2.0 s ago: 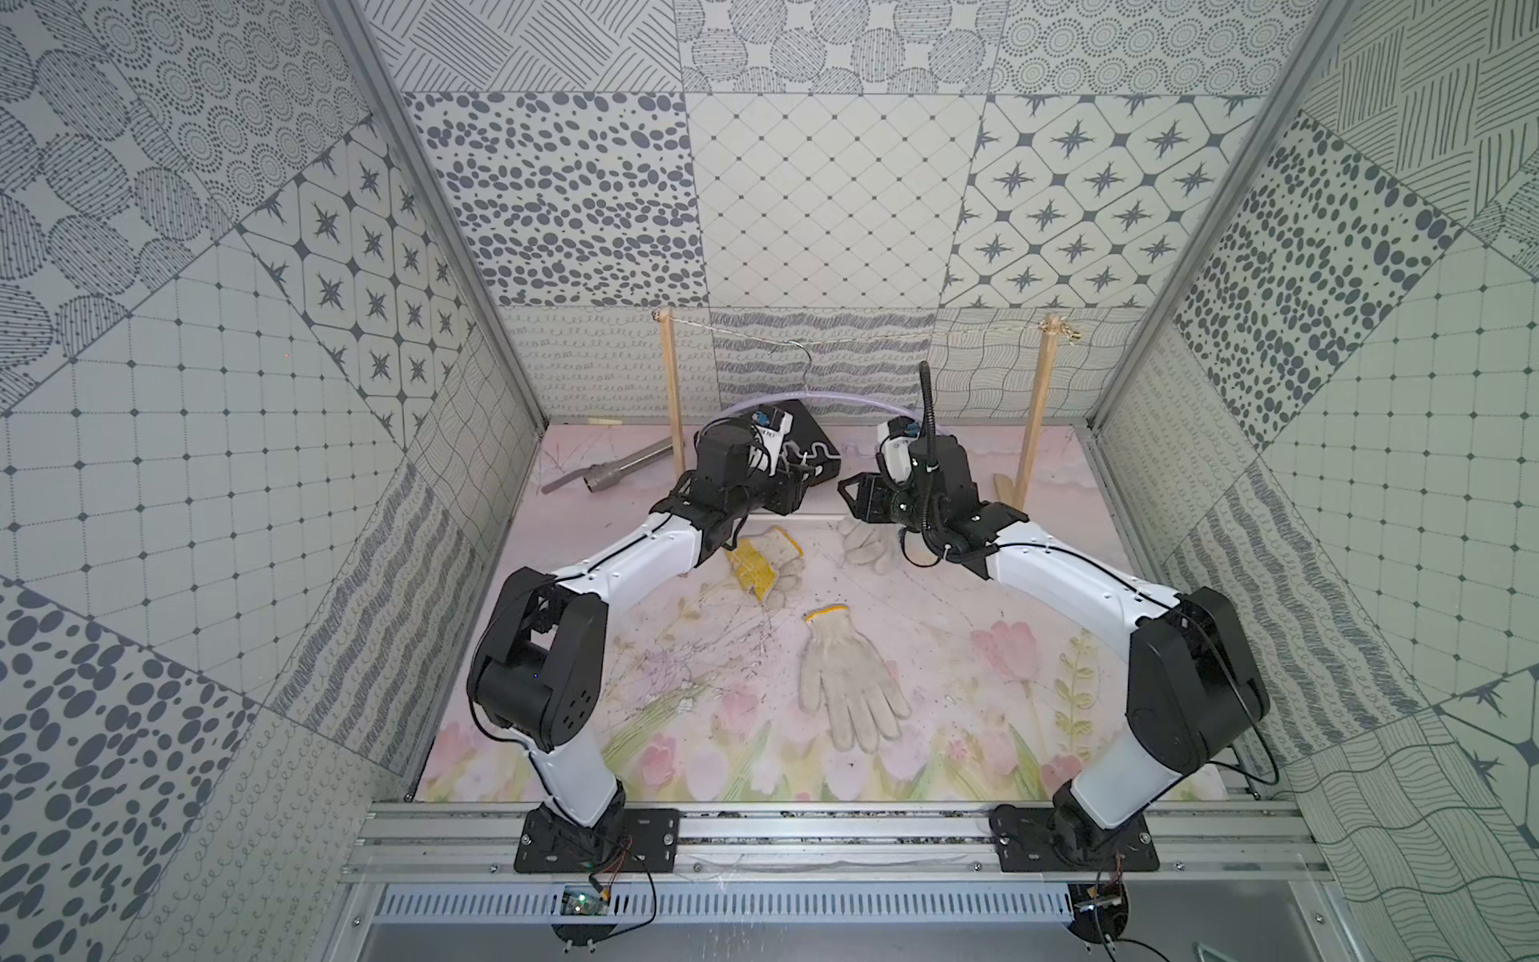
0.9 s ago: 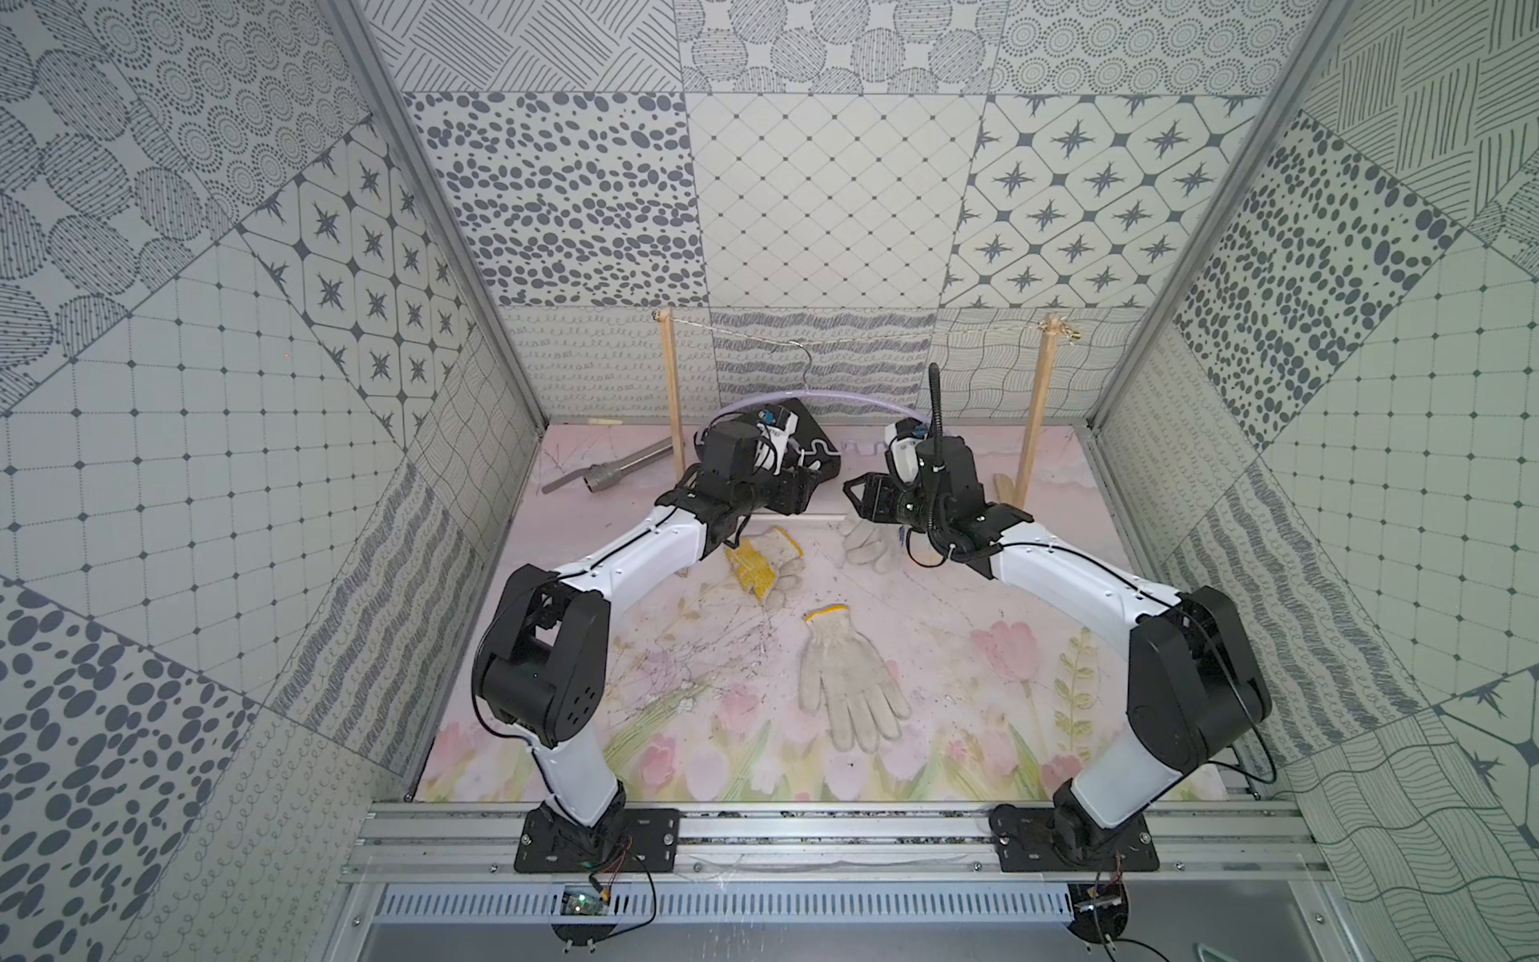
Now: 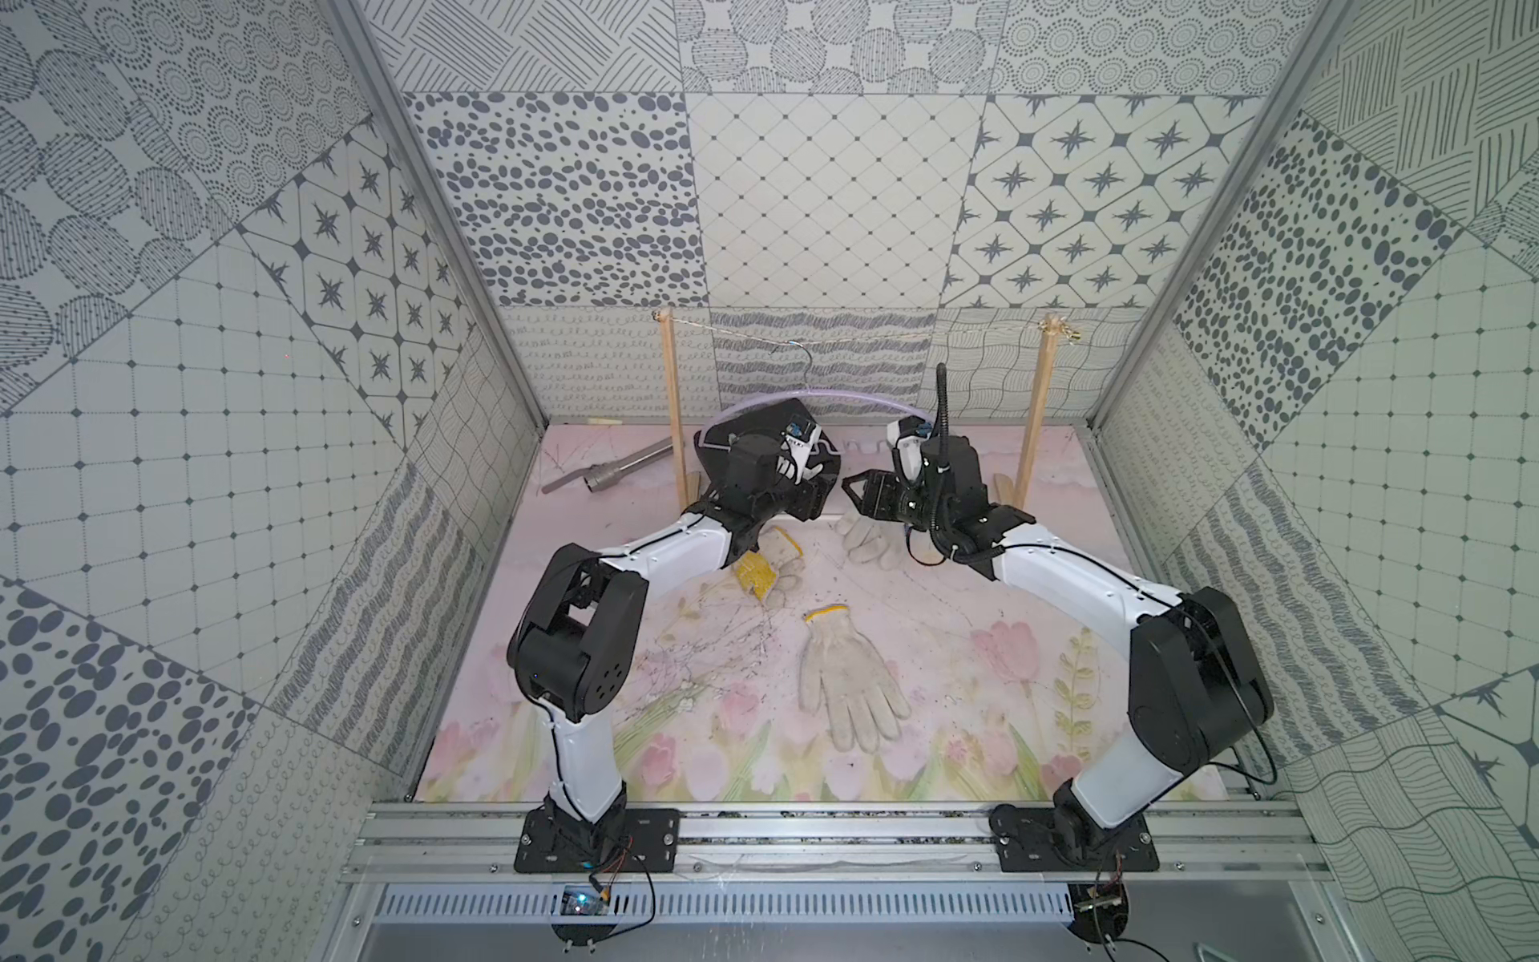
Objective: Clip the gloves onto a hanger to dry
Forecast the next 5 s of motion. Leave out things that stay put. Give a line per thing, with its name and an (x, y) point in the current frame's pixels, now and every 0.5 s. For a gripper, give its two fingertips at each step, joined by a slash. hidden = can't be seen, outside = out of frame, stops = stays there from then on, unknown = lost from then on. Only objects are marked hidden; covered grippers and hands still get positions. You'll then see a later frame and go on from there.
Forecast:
right gripper: (842, 481)/(844, 488) (839, 479)/(842, 486) (839, 479)/(842, 486) (843, 477)/(846, 484) (838, 491)/(842, 498) (811, 538)/(819, 551) (806, 547)/(814, 562) (784, 565)/(794, 580) stops

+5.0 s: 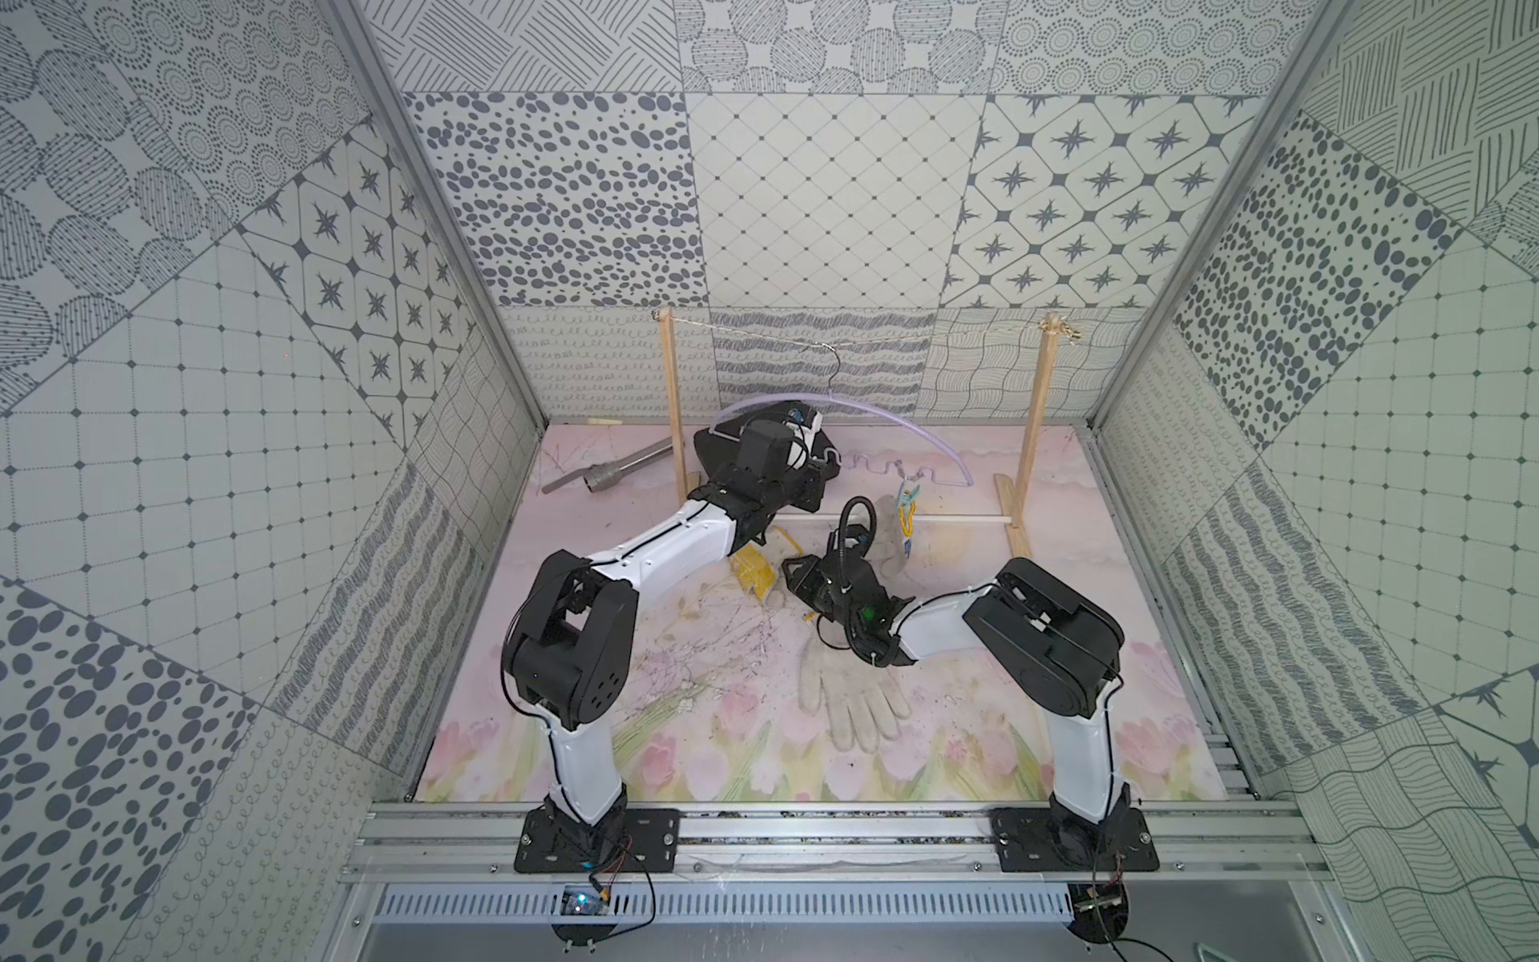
yellow-palmed work glove: (765, 565) (765, 565) (765, 565) (765, 566) (771, 570) (796, 559) (818, 555) (819, 553) (821, 544) stops
right gripper: (782, 560)/(789, 575) (779, 556)/(784, 568) (777, 551)/(779, 560) (778, 550)/(780, 557) (787, 558)/(789, 563) (807, 544)/(810, 549) (833, 534)/(836, 539) (833, 532)/(835, 537) (835, 520)/(838, 525) stops

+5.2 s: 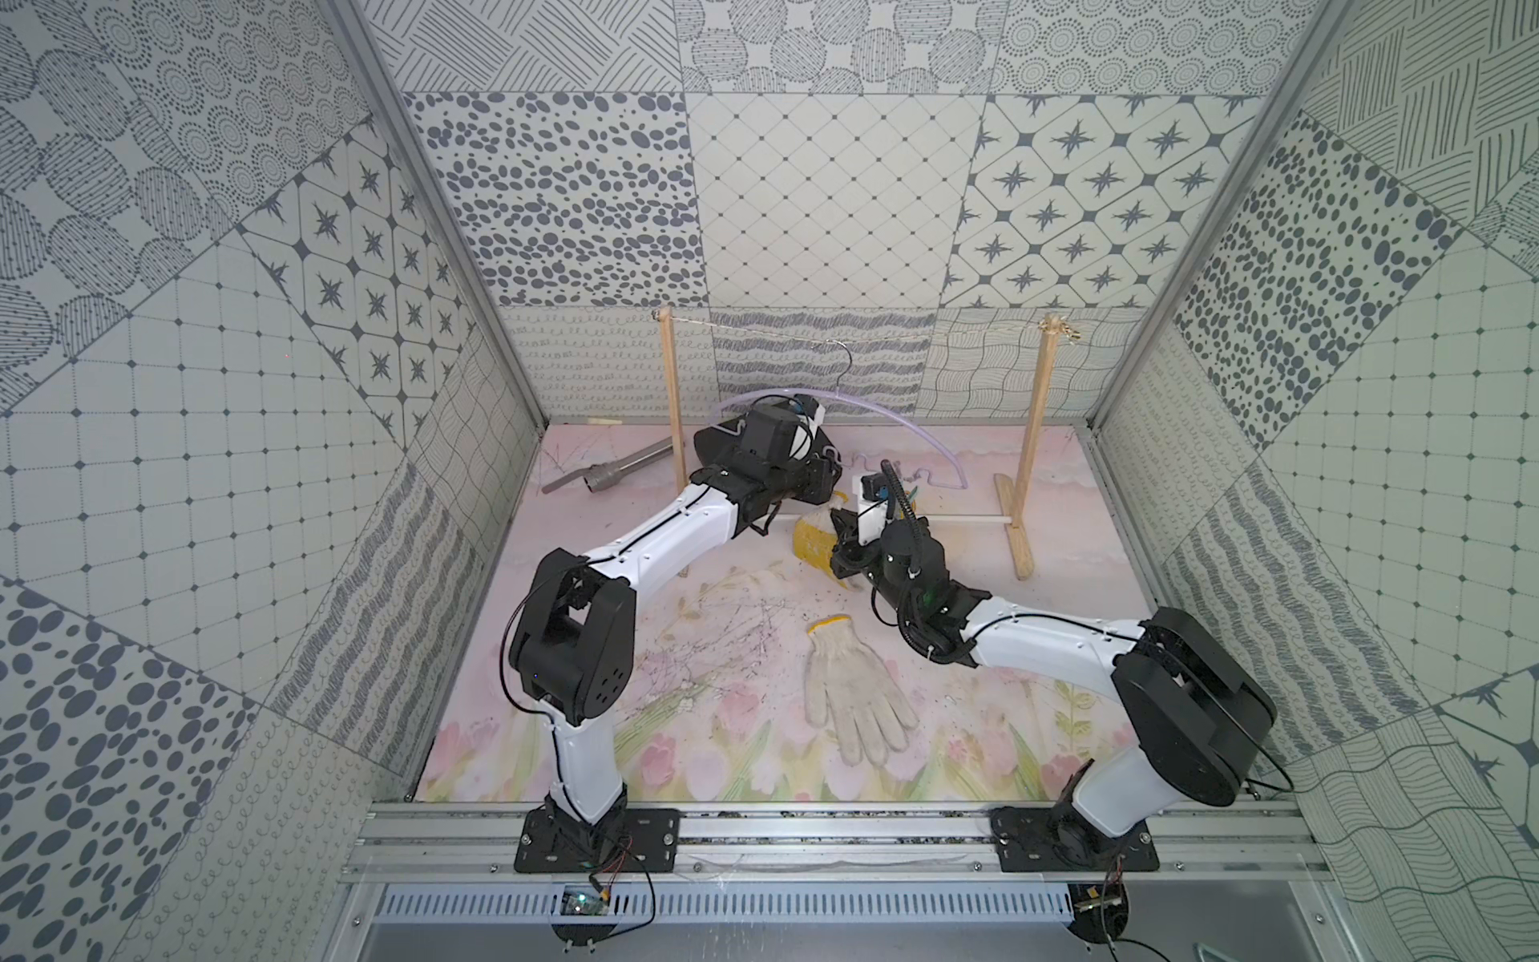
white glove with yellow cuff: (856, 690) (856, 690) (856, 690) (856, 690) (856, 690) (856, 690) (856, 690) (846, 658) (832, 614) (822, 583) (820, 571)
left gripper: (842, 457)/(832, 464) (843, 466)/(833, 473) (838, 480)/(827, 488) (818, 515)/(805, 527) (799, 565)/(787, 579) (792, 579)/(780, 594) (791, 582)/(779, 596) (784, 564)/(771, 577) (777, 550)/(758, 552) (779, 554)/(744, 536) (788, 560)/(756, 538)
right gripper: (832, 510)/(834, 515) (831, 513)/(837, 517) (832, 531)/(843, 531) (840, 580)/(854, 573) (845, 630)/(859, 618) (842, 628)/(855, 616) (841, 627)/(849, 619) (839, 602)/(842, 597) (827, 569)/(832, 564) (818, 543)/(822, 538) (814, 534)/(819, 529)

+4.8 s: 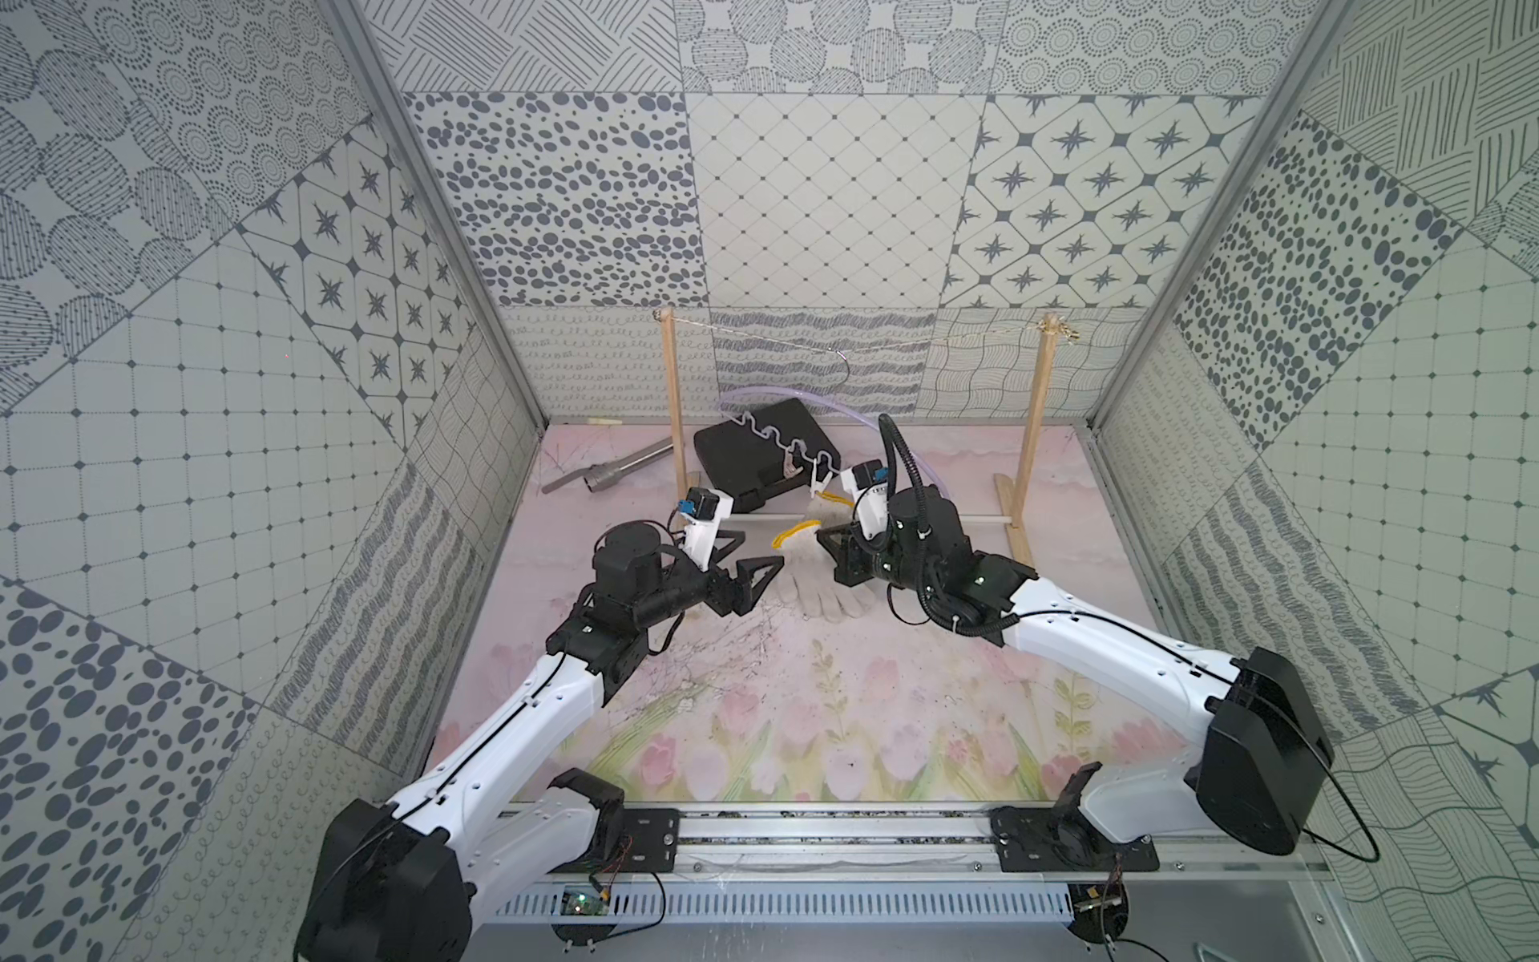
left gripper: (784, 560)/(748, 536) (791, 554)/(773, 538) (794, 546)/(792, 540) (801, 553)/(798, 548) (802, 563)/(800, 559) (803, 569)/(801, 564) (805, 570)/(802, 565) (797, 553)/(790, 549) (782, 525)/(767, 522) (774, 491)/(757, 491) (770, 483)/(754, 483)
right gripper: (815, 534)/(820, 529) (810, 535)/(814, 530) (812, 545)/(816, 534) (830, 568)/(837, 541) (816, 557)/(823, 534) (803, 557)/(813, 536) (798, 555)/(805, 543) (805, 540)/(808, 535) (815, 521)/(820, 516) (801, 527)/(803, 522) (791, 511)/(795, 506)

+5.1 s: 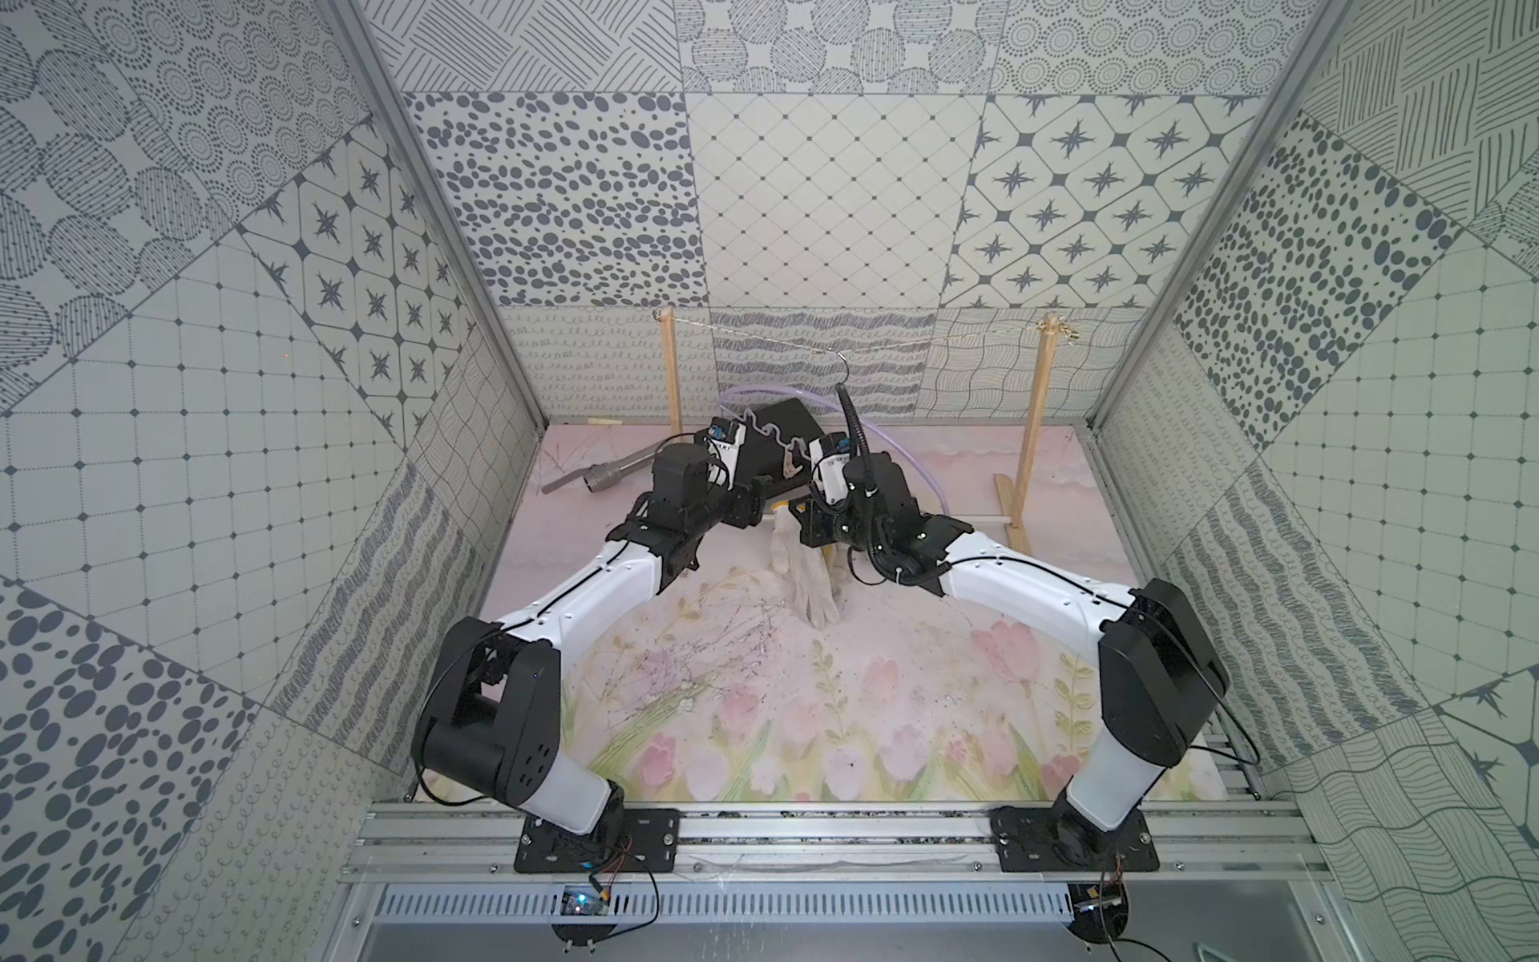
white glove with yellow cuff: (808, 563) (825, 551) (833, 545) stops
left gripper: (769, 481)/(753, 481) (786, 483)/(769, 481) (798, 487)/(783, 479) (805, 490)/(790, 479) (809, 483)/(795, 472) (813, 473)/(800, 464) (815, 468)/(803, 461) (812, 474)/(800, 467) stops
right gripper: (789, 507)/(794, 503) (818, 488)/(822, 483) (828, 482)/(832, 477) (832, 487)/(836, 482) (834, 488)/(839, 483) stops

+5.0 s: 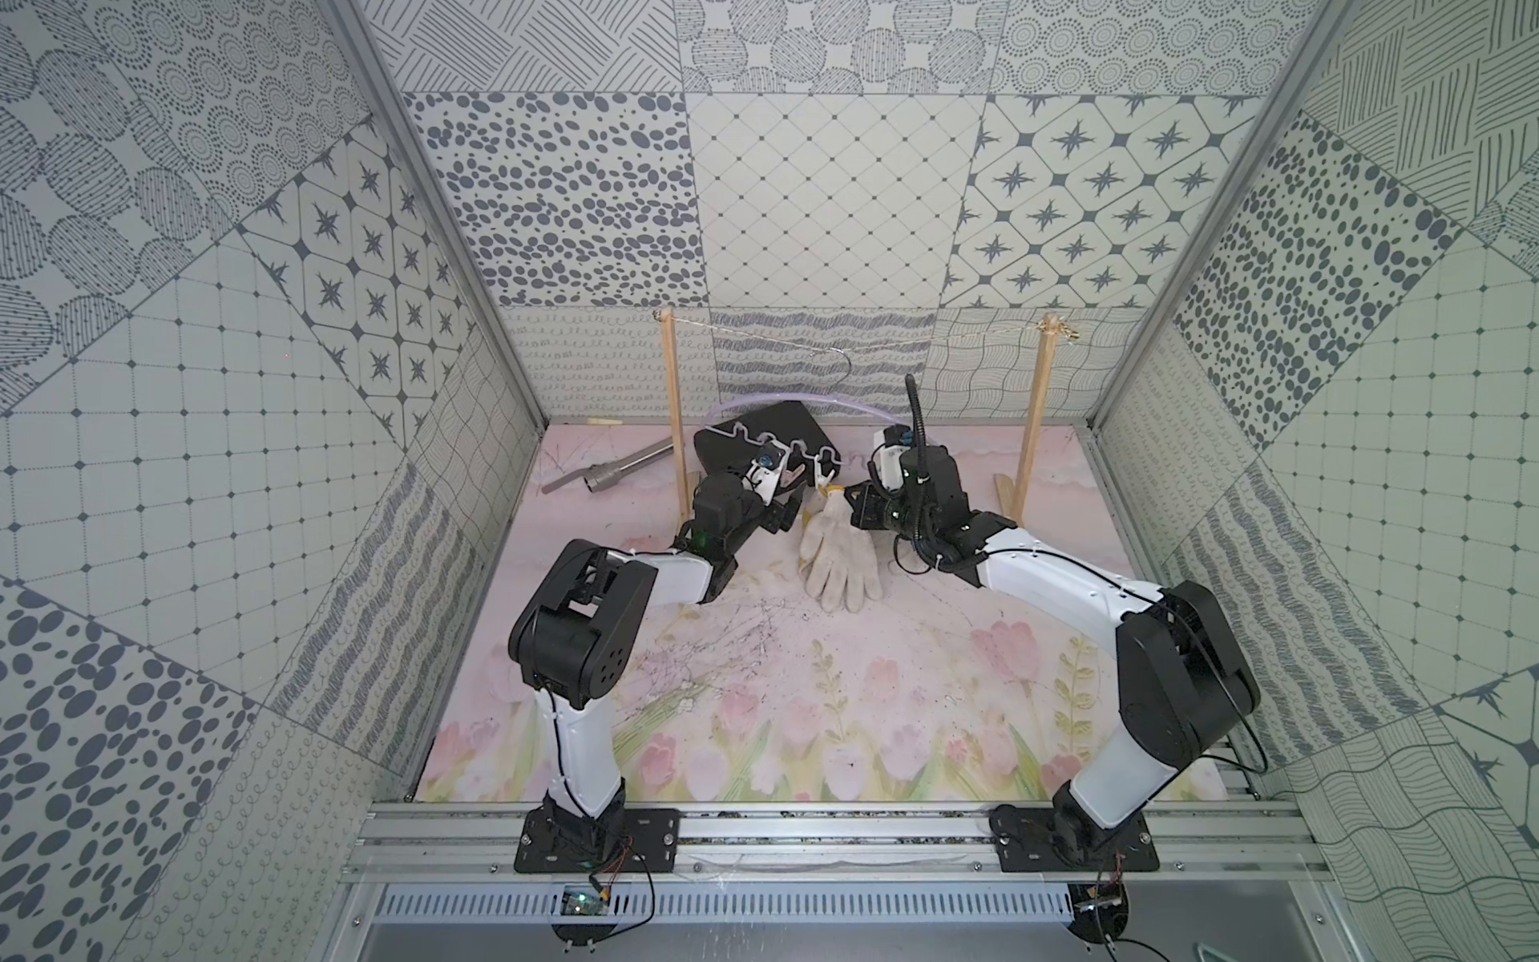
right gripper: (844, 491)/(849, 486) (844, 491)/(849, 486) (844, 491)/(849, 486) (844, 493)/(849, 488) (836, 503)/(841, 498) (822, 517)/(827, 512) (819, 521)/(823, 517) (829, 516)/(834, 511) (840, 504)/(844, 499) stops

